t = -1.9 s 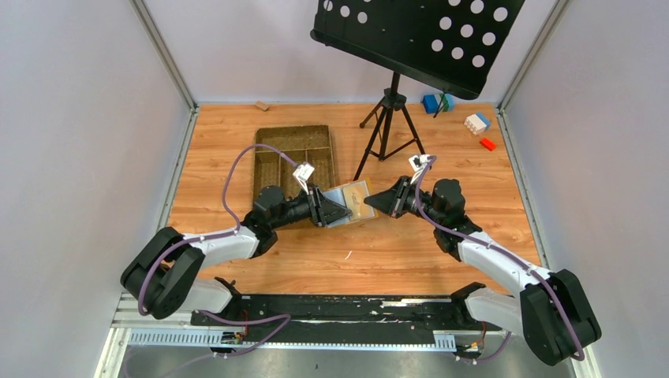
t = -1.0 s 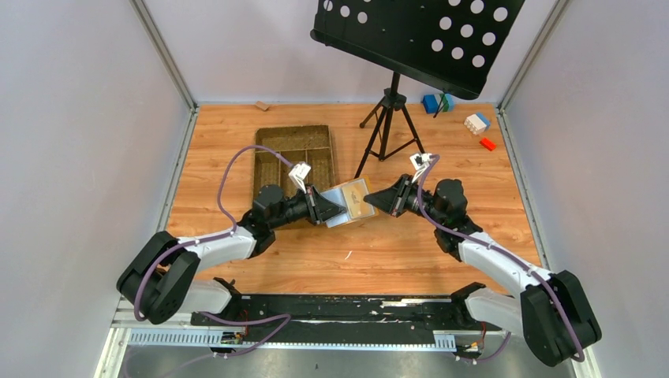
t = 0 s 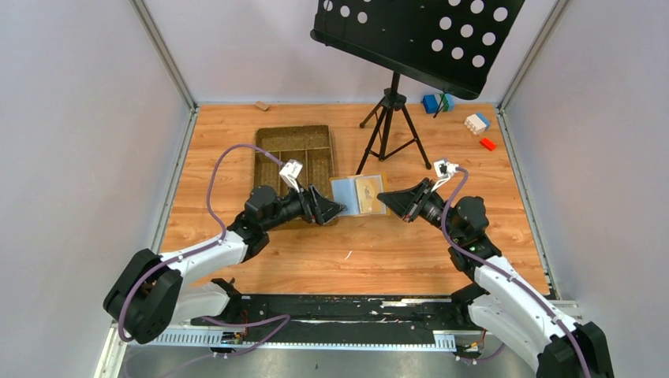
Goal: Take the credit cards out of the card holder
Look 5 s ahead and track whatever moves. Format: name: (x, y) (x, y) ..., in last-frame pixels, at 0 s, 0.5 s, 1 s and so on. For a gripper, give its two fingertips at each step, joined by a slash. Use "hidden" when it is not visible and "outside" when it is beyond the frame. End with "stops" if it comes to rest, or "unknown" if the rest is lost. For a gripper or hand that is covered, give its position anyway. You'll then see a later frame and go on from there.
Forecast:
open tan card holder: (359, 195) (364, 192) (368, 189) (366, 190) (362, 192) (357, 198) (357, 198) (352, 203) stops
robot's left gripper: (331, 201)/(346, 205) (333, 200)/(345, 208) (312, 195)/(326, 203) (306, 198)/(319, 202) (315, 196)/(330, 198) (314, 195)/(330, 197) (330, 209)/(345, 212) (342, 205)/(352, 213) (345, 206)/(351, 211) stops
robot's right gripper: (379, 195)/(379, 195) (379, 194)/(379, 194) (389, 190)/(389, 190) (384, 191)/(384, 191) (383, 191)/(384, 191) (377, 198)/(377, 198) (380, 197)/(380, 197) (375, 200)/(375, 200) (369, 205)/(369, 205) stops

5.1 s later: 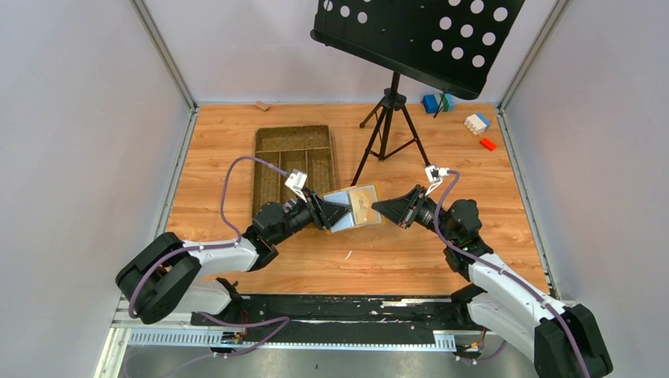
robot's left gripper: (345, 203)/(352, 207) (348, 204)/(351, 206) (348, 207)/(350, 208) (346, 205)/(347, 205) (345, 204)/(346, 205) (344, 204)/(346, 204) (336, 199)/(343, 201) (314, 191)/(331, 194) (332, 201)/(347, 207) (342, 201)/(351, 209) (345, 203)/(350, 208)

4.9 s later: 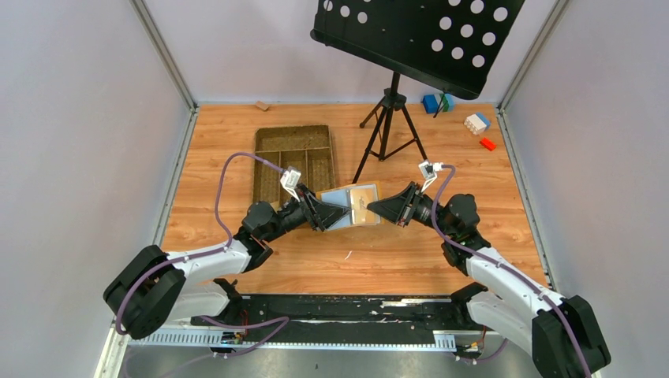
robot's left gripper: (344, 203)/(351, 208) (346, 204)/(350, 208) (347, 207)/(350, 210) (347, 206)/(349, 207) (346, 205)/(348, 206) (344, 205)/(345, 205) (344, 205)/(346, 206) (339, 198)/(345, 200) (342, 199)/(343, 199) (342, 197)/(343, 197) (303, 188)/(315, 186)

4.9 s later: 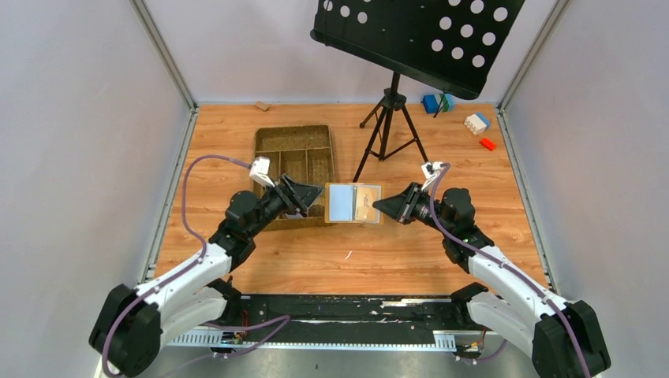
robot's left gripper: (311, 189)/(323, 186) (339, 197)/(343, 198) (353, 204)/(359, 207) (359, 208)/(360, 208) (355, 201)/(355, 201) (354, 202)/(354, 202) (354, 202)/(354, 202) (352, 202)/(352, 202) (345, 199)/(345, 199) (352, 202)/(354, 203) (356, 201)/(357, 201)

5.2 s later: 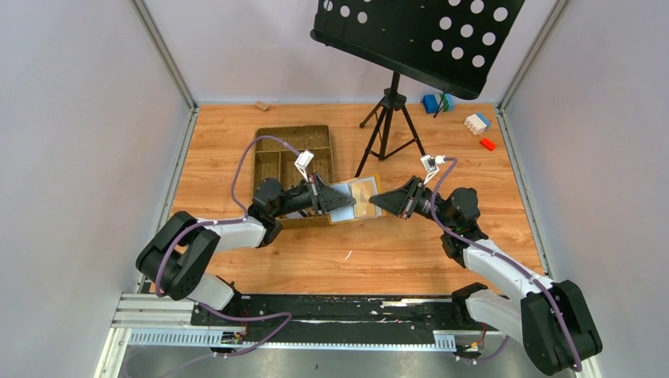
open tan card holder: (355, 199) (358, 200) (359, 201) (359, 202) (360, 203) (361, 203) (376, 197) (392, 190) stops
gold credit card: (363, 199) (362, 200) (362, 201) (363, 202) (363, 204) (364, 204) (349, 196) (320, 185) (294, 183) (293, 190) (296, 198)
robot's left gripper: (356, 201)/(356, 201) (354, 200)/(354, 200) (352, 200)/(352, 200) (353, 200)/(353, 200) (352, 203)/(353, 203) (359, 208)/(359, 208) (346, 199)/(346, 199) (316, 190)/(316, 190) (291, 186)/(291, 186) (296, 197)/(297, 196) (276, 185)/(288, 184)
robot's right gripper: (369, 199)/(370, 198) (372, 200)/(373, 199) (379, 198)/(379, 198) (375, 200)/(376, 200) (376, 202)/(376, 202) (375, 201)/(375, 201) (388, 198)/(388, 198) (408, 193)/(409, 193) stops

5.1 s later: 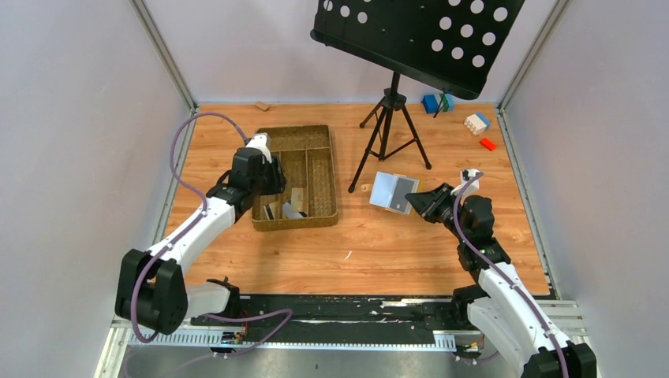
open tan card holder: (394, 192) (394, 193) (393, 193) (392, 194) (391, 194) (391, 194) (390, 194) (386, 191) (379, 187) (374, 188) (370, 186)
gold credit card: (297, 199) (294, 202) (291, 204) (285, 208) (291, 209) (299, 209) stops
robot's left gripper: (273, 182)/(286, 181) (275, 196)/(280, 196) (276, 192)/(276, 192) (268, 197)/(268, 197) (273, 200)/(273, 200) (280, 197)/(288, 195) (271, 185)/(289, 181) (268, 190)/(286, 187) (262, 196)/(278, 194) (254, 204)/(277, 201) (264, 196)/(285, 191)
robot's right gripper: (408, 195)/(409, 195) (407, 195)/(407, 196) (406, 195)/(407, 195) (406, 195)/(407, 196) (405, 196)/(406, 196) (405, 196)/(406, 196) (403, 193)/(404, 194) (406, 204)/(407, 205) (398, 189)/(399, 189) (389, 184)/(390, 184) (384, 185)/(385, 185)

